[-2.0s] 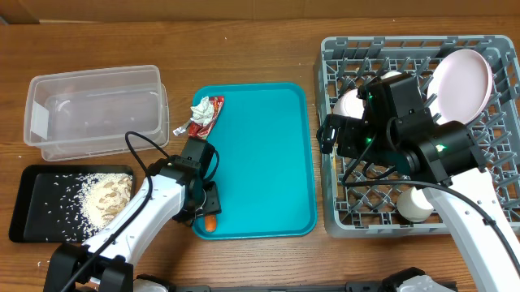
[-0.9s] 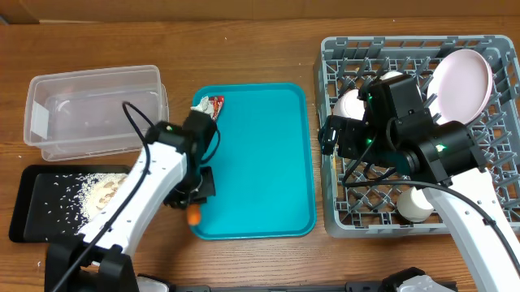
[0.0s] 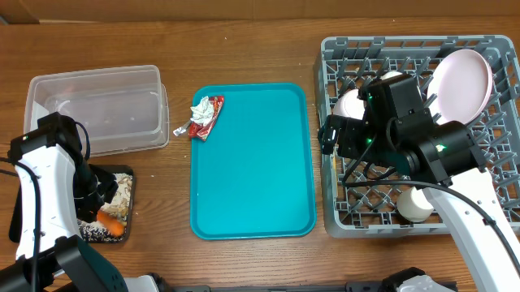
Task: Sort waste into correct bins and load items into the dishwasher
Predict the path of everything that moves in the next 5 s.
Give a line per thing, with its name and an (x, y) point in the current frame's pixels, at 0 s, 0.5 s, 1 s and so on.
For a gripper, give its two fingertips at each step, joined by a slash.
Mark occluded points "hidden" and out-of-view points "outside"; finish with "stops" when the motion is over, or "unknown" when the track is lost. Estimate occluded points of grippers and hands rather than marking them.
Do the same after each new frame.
orange carrot: (102, 217) (64, 236) stops
crumpled white napkin: (202, 110) (202, 110) hidden (202, 110) (203, 115) (193, 117) (159, 112) hidden (145, 105) stops
robot's left gripper: (95, 220)/(108, 204) (118, 156)/(134, 141) (218, 102)/(251, 111) (194, 94)/(224, 96) (206, 110)/(209, 110) (201, 107)/(202, 107) (155, 97)/(155, 97) (147, 95)/(170, 91) (212, 88)/(252, 96) (213, 94)/(250, 102) (216, 110)/(235, 116)

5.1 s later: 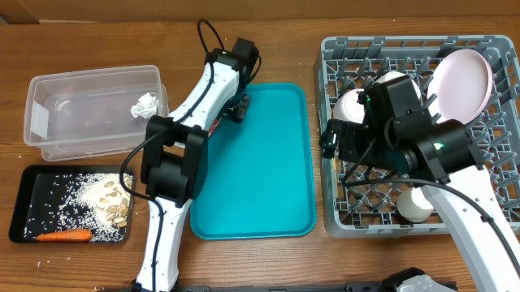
red foil wrapper: (206, 123) (199, 125) hidden (132, 114) hidden hidden hidden hidden hidden hidden hidden
robot's left gripper: (217, 113)/(229, 117) (213, 116)/(213, 116) (155, 82)/(156, 82) (125, 104)/(152, 99) (167, 86)/(219, 98) (146, 112)/(207, 130) stops
robot's right gripper: (323, 147)/(366, 152) (324, 148)/(367, 153) (325, 151)/(368, 156) (325, 153)/(369, 158) (324, 148)/(367, 152) (364, 161)/(409, 156) (362, 169)/(407, 165) (361, 177)/(408, 168) (341, 154)/(387, 127) (357, 184)/(402, 164) (349, 177)/(391, 160)

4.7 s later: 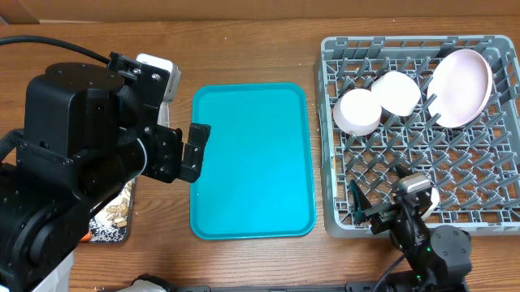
robot's left gripper: (147, 112)/(208, 131) (147, 112)/(208, 130) (147, 112)/(208, 131) (144, 109)/(205, 126) (121, 77)/(184, 100) (141, 141)/(194, 161) (158, 161)/(204, 178) (168, 167)/(210, 185) stops

